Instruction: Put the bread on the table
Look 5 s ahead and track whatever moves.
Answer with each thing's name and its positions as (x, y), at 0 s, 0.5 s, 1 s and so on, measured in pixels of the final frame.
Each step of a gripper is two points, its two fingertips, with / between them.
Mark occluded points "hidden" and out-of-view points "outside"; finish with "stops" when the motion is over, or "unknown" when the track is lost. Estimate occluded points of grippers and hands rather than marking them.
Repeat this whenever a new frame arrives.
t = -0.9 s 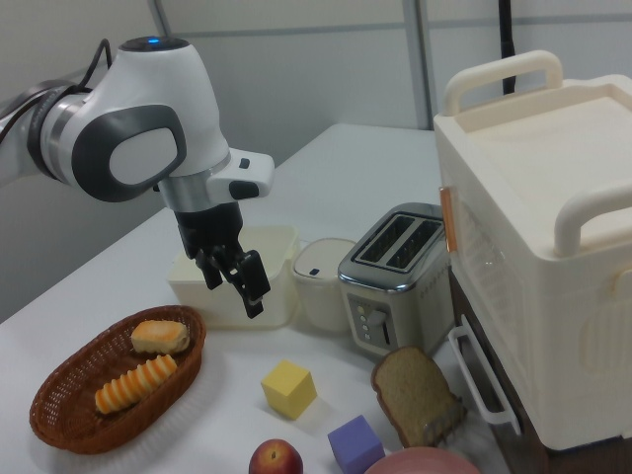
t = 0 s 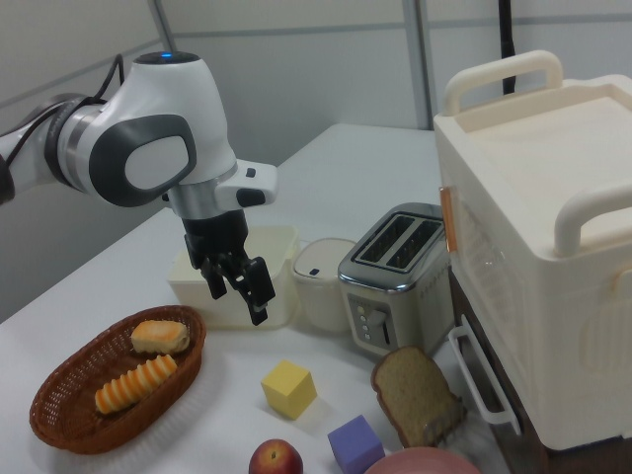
gripper: (261, 321)/(224, 298) (263, 324)/(226, 300) (266, 329)/(229, 306) (235, 312)/(197, 295) (174, 300)/(141, 286) (121, 337)/(91, 323) (140, 360)/(113, 343) (136, 370)/(108, 355) (137, 376)/(110, 362) (146, 379)/(119, 366) (144, 375)/(119, 362)

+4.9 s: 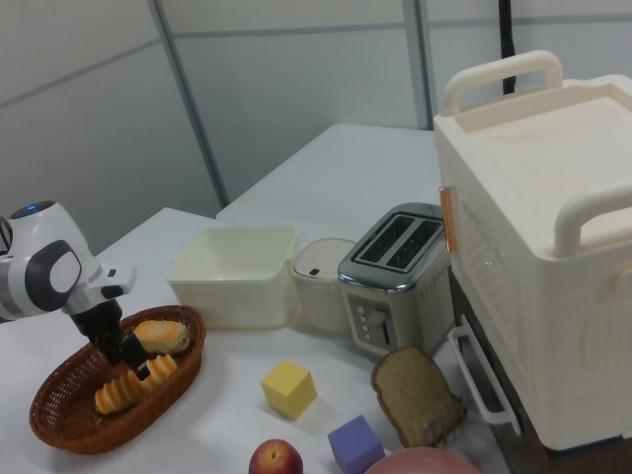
striped long bread roll: (136, 384) (136, 384) (139, 377) (143, 368) (146, 359) (178, 333) (212, 337) (244, 347) (276, 357) stops
gripper: (145, 376)/(120, 363) (148, 378)/(123, 364) (151, 383)/(130, 372) (148, 381)/(144, 378) (155, 356)/(151, 354) (179, 331)/(175, 329) (243, 317)/(239, 314) (257, 318)/(249, 310) (260, 320)/(241, 302) (287, 324)/(264, 305) (292, 322)/(256, 294)

